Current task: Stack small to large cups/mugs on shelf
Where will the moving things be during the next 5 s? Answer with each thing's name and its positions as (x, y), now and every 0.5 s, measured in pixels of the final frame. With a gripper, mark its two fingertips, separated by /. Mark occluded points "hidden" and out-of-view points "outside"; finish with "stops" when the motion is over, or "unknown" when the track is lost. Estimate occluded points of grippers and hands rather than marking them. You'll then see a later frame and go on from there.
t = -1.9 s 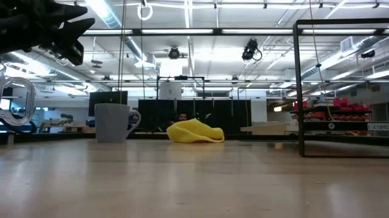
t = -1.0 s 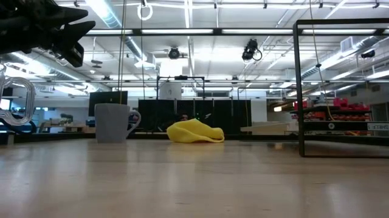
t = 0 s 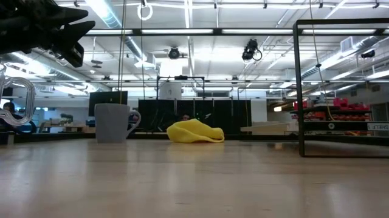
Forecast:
mint green mug: hidden (223, 6) (213, 81) (211, 119) (206, 123) stops
robot's left gripper: (95, 24)/(89, 14) (95, 24)/(89, 14) (96, 24)/(89, 16) (96, 29)/(90, 21) (97, 33)/(90, 25) (97, 34)/(90, 26) (97, 34)/(90, 26) (90, 12)/(83, 3) (97, 27)/(93, 21) outside outside
robot's right gripper: outside outside (211, 74)/(211, 74) (204, 106)/(204, 106) (200, 111)/(200, 111) (200, 111)/(200, 112) (201, 105)/(202, 106) (212, 41)/(213, 45) outside outside outside

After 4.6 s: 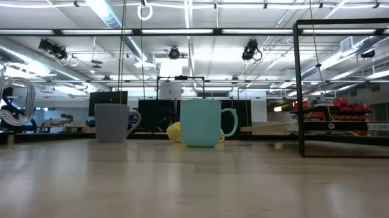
clear footed mug: (11, 100) (11, 100) (11, 100) (7, 100) (41, 89) (131, 61) (222, 33) (274, 60) (285, 99) (281, 113) (275, 114)
robot's left gripper: outside outside outside outside outside outside outside (271, 82)/(271, 82) (283, 99)/(283, 99) (275, 112)/(275, 112) (278, 114)/(281, 113)

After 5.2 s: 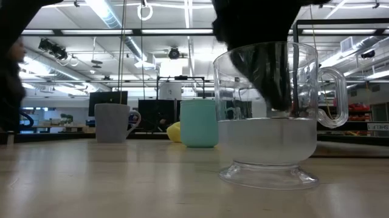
clear footed mug: (274, 114) (282, 114) (282, 114) (282, 114) (282, 114) (282, 114) (282, 114) (282, 114) (282, 114) (284, 114) (289, 114)
robot's left gripper: (284, 103)/(289, 100) (245, 42)/(249, 29) (160, 13)/(157, 4) outside outside outside (57, 44)/(58, 42) (41, 92)/(41, 91) (43, 101)/(43, 99) stops
robot's right gripper: outside outside outside outside outside outside outside outside (317, 39)/(297, 57) (325, 44)/(304, 60) (340, 39)/(315, 58)

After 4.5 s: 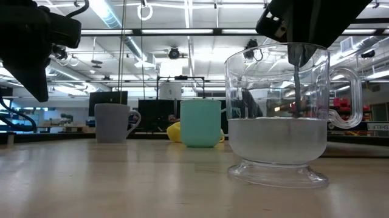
clear footed mug: (284, 114) (289, 114) (294, 114) (305, 115) (298, 115) (274, 21) (261, 1) (269, 6) (338, 50) (340, 83) (342, 93)
robot's left gripper: (43, 101)/(44, 99) (43, 101)/(44, 99) (44, 101)/(44, 99) (45, 100)/(45, 99) (45, 100)/(45, 99) (48, 100)/(48, 98) (48, 100)/(48, 98) (53, 100)/(53, 99) (71, 101)/(71, 100) (87, 98)/(87, 96) (89, 96)/(90, 95)
robot's right gripper: (325, 44)/(304, 60) (340, 39)/(315, 58) (343, 63)/(316, 77) (335, 76)/(315, 86) (311, 84)/(310, 84) outside outside outside (340, 29)/(340, 29) (342, 71)/(342, 71) (344, 78)/(344, 78)

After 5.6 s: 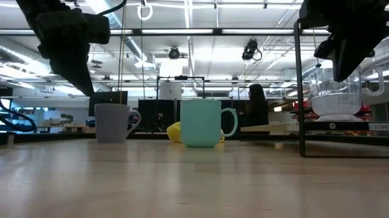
clear footed mug: (340, 93) (337, 94) (334, 95) (334, 95) (334, 95) (334, 95) (332, 95) (322, 97) (319, 97) stops
robot's left gripper: (92, 95)/(92, 94) (99, 92)/(99, 90) (166, 60)/(167, 57) (201, 78)/(201, 75) (239, 74)/(241, 71) (266, 83)/(268, 80) (276, 85)/(278, 81) (280, 82)/(282, 79) (277, 88)/(279, 84) (274, 99)/(277, 96) (282, 93)/(285, 89)
robot's right gripper: (345, 77)/(341, 80) (338, 67)/(332, 73) (320, 52)/(318, 56) (364, 44)/(364, 44) (369, 78)/(370, 78) (374, 76)/(374, 76) (358, 78)/(358, 78) (345, 81)/(345, 81) (329, 84)/(329, 84) (357, 66)/(357, 66) (357, 61)/(357, 61)

